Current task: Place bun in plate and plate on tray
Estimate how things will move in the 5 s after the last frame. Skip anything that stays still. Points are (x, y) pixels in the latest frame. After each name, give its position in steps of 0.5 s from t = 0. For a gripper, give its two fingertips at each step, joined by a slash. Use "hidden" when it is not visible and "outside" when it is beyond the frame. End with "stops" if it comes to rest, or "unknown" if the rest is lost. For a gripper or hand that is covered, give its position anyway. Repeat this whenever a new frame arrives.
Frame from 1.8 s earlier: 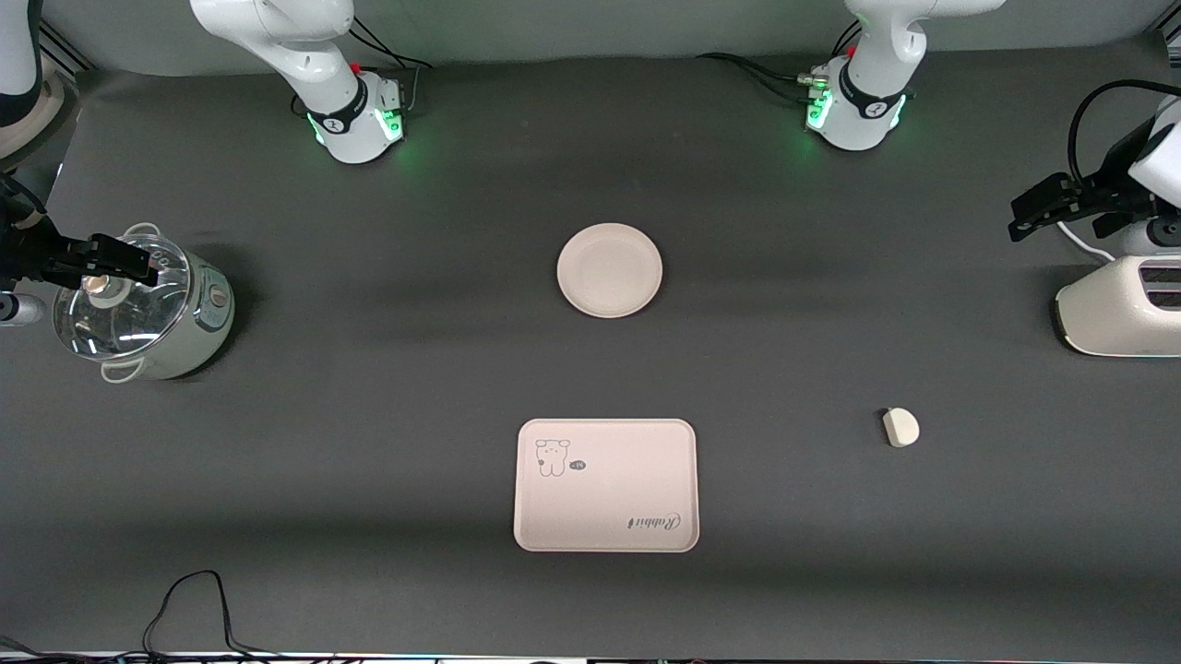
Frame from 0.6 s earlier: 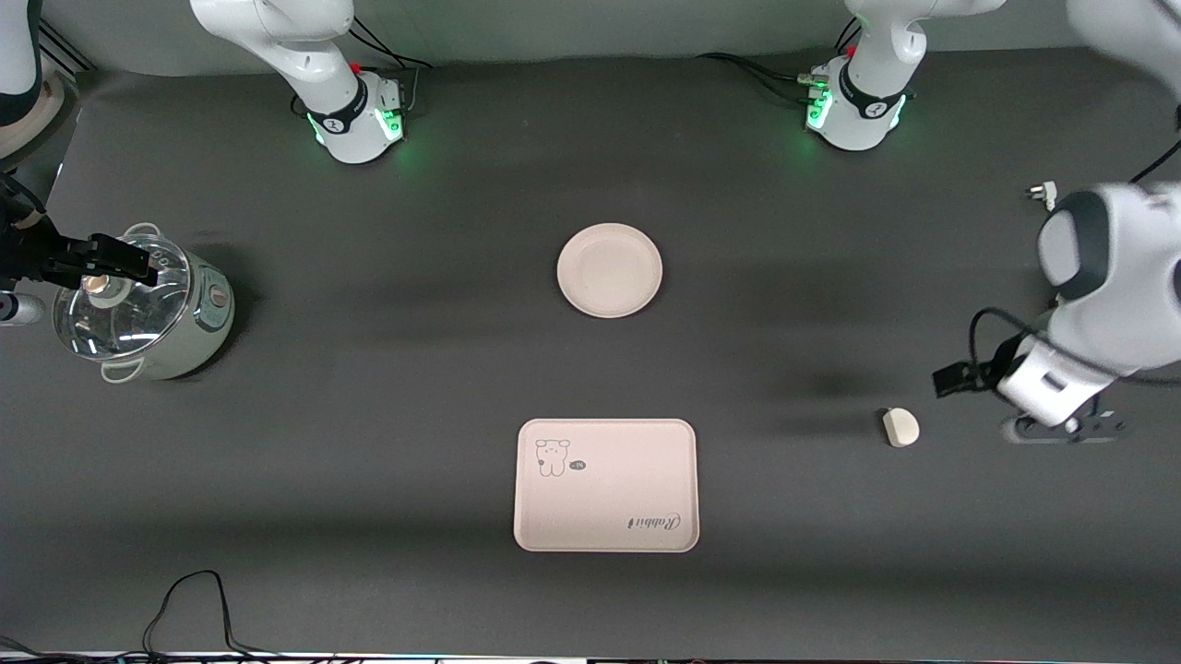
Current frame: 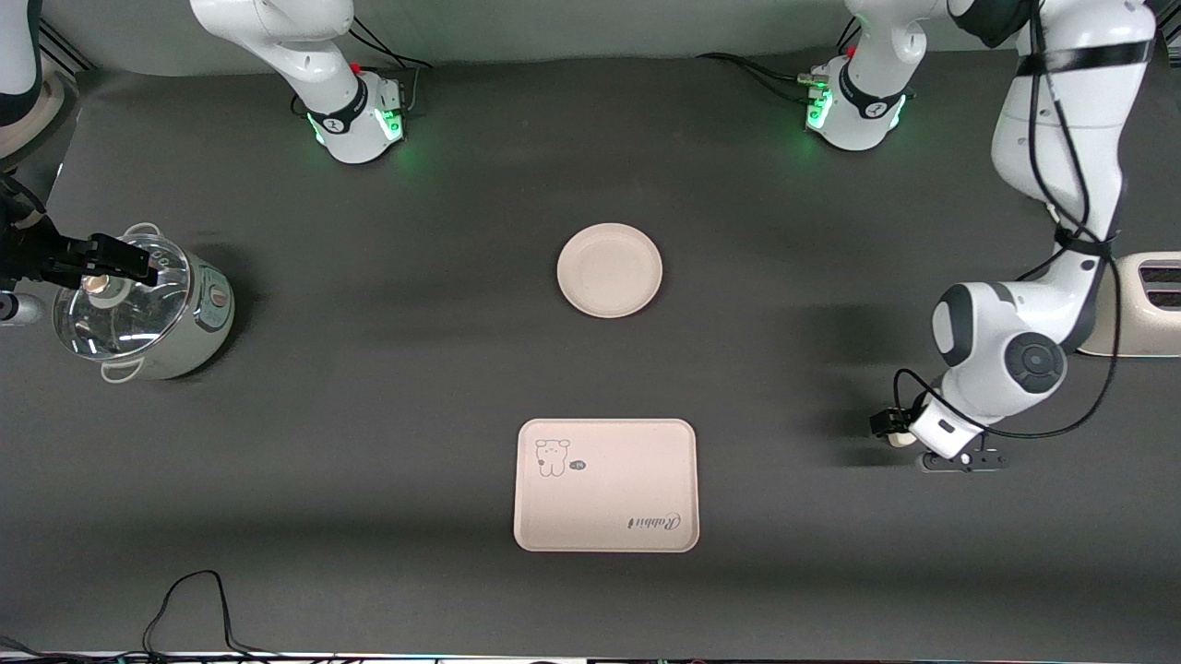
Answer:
small white bun: (901, 426) (901, 426) (904, 426) (925, 344) (811, 272) (697, 223) hidden hidden hidden hidden hidden
robot's left gripper: (880, 432)/(930, 430) (889, 433)/(910, 432) (898, 433)/(903, 433) (927, 361)/(932, 361) (815, 252)/(821, 251) (661, 233)/(667, 232) (609, 266)/(614, 264) (611, 286)/(619, 284) (597, 286)/(633, 279) stops

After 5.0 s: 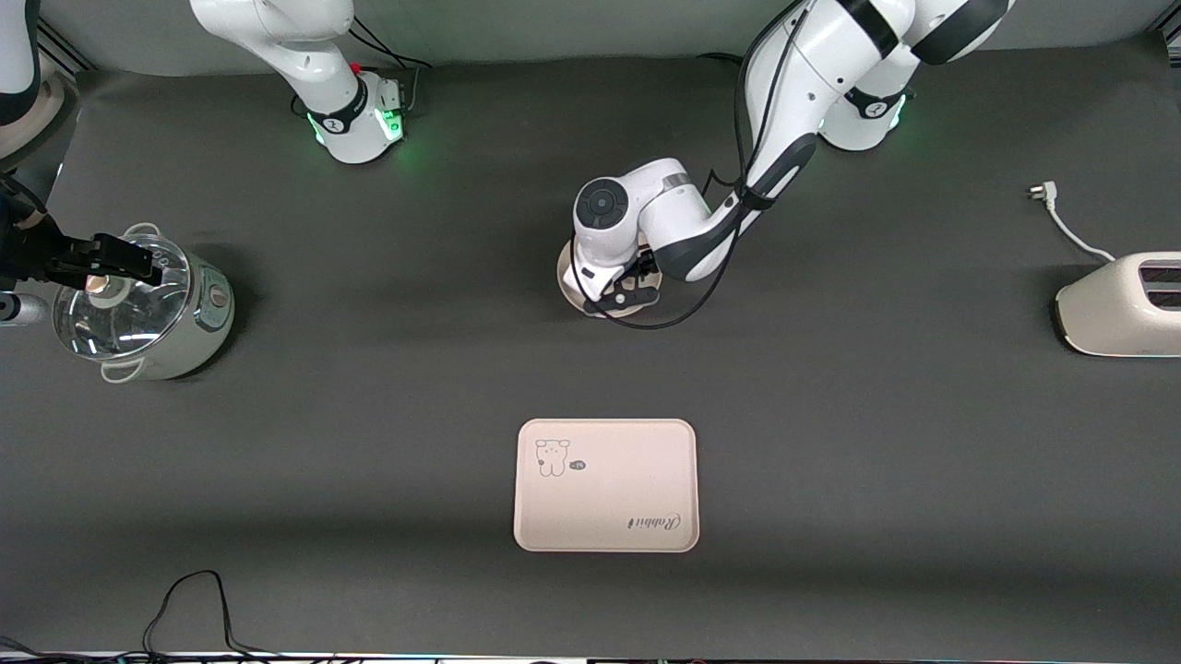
robot's left gripper: (594, 286)/(639, 277) (600, 305)/(647, 292) (674, 344)/(727, 319) (833, 364)/(895, 337) (987, 325)/(1061, 307) (1026, 297)/(1104, 285) stops
robot's right gripper: (88, 282)/(157, 279) (89, 282)/(157, 279) (103, 281)/(172, 276) (202, 264)/(271, 255) (414, 172)/(483, 162) (488, 122)/(554, 107) (513, 155)/(572, 142) (520, 200)/(572, 192) (529, 237)/(575, 233) (537, 266)/(580, 264) (540, 274)/(581, 273)

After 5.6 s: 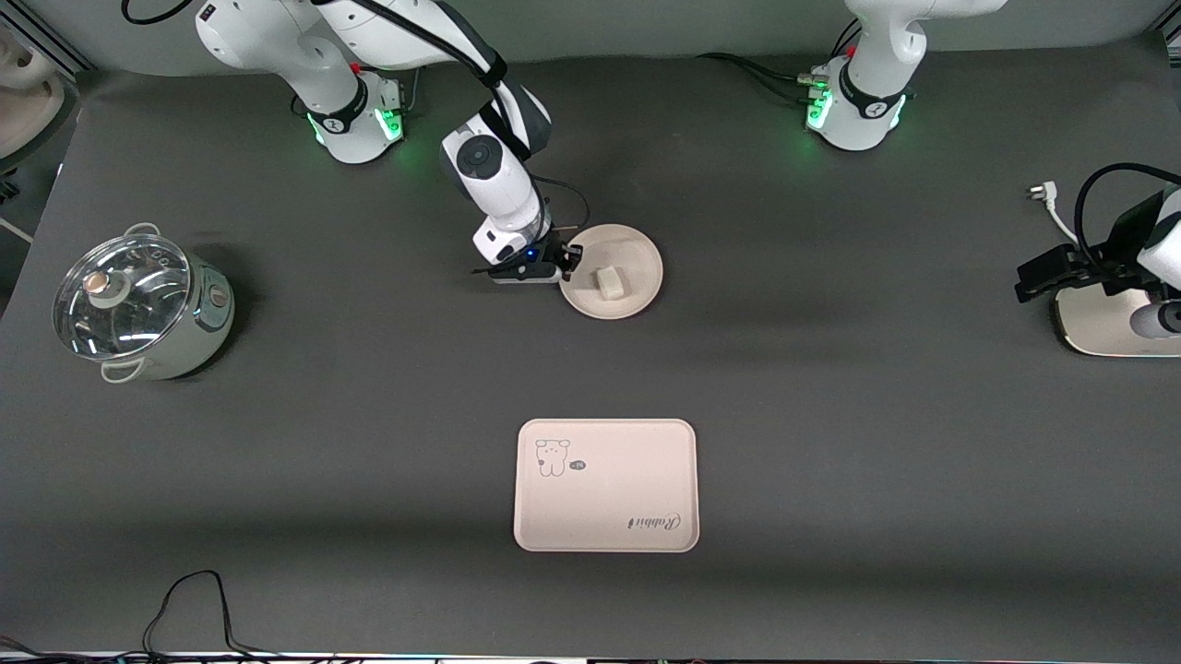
small white bun: (609, 284) (609, 272) (609, 260) (605, 255) (595, 288) (604, 366) (617, 441) (619, 479) (614, 493) stops
round cream plate: (611, 271) (610, 258) (609, 246) (605, 240) (596, 274) (607, 349) (620, 422) (622, 461) (618, 476) stops
robot's right gripper: (559, 277)/(567, 277) (564, 277)/(568, 277) (564, 266)/(566, 266) (549, 236)/(552, 235) (533, 271)/(536, 271) (545, 348)/(547, 347) (555, 425)/(558, 425) (566, 454)/(569, 454) (564, 467)/(567, 468) (559, 469)/(571, 470) (544, 460)/(587, 465)

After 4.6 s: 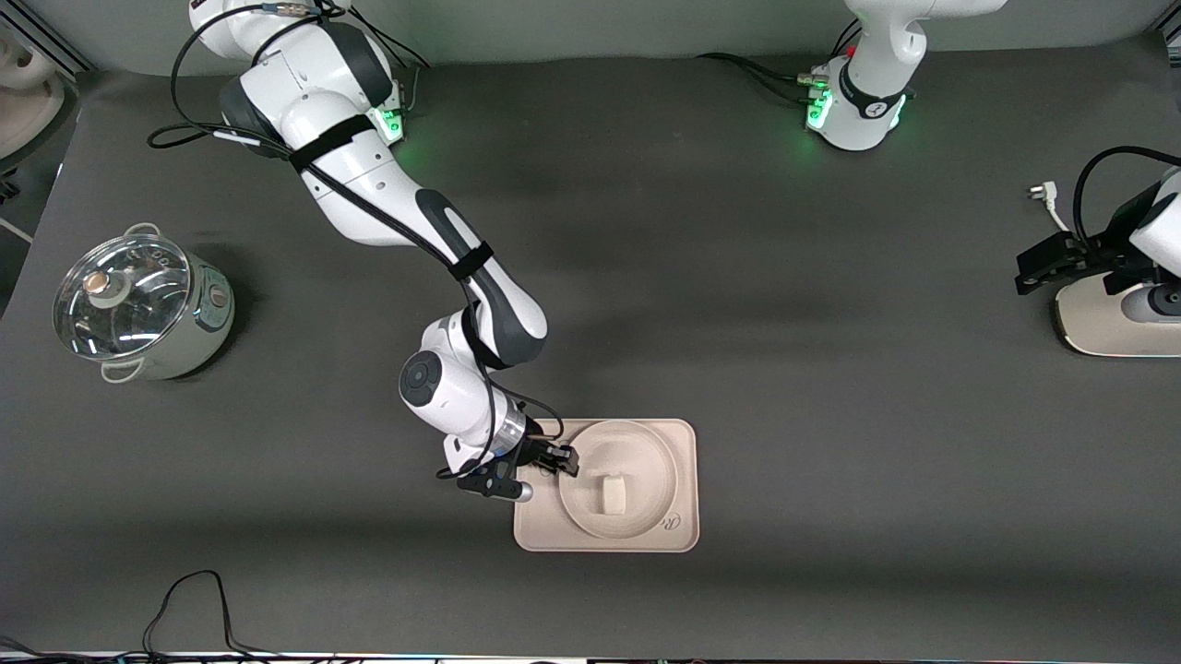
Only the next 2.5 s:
robot's right gripper: (556, 469)/(574, 472) (540, 451)/(586, 456) (389, 355)/(446, 355) (174, 285)/(238, 278) (105, 291)/(174, 287) (103, 299)/(171, 296)

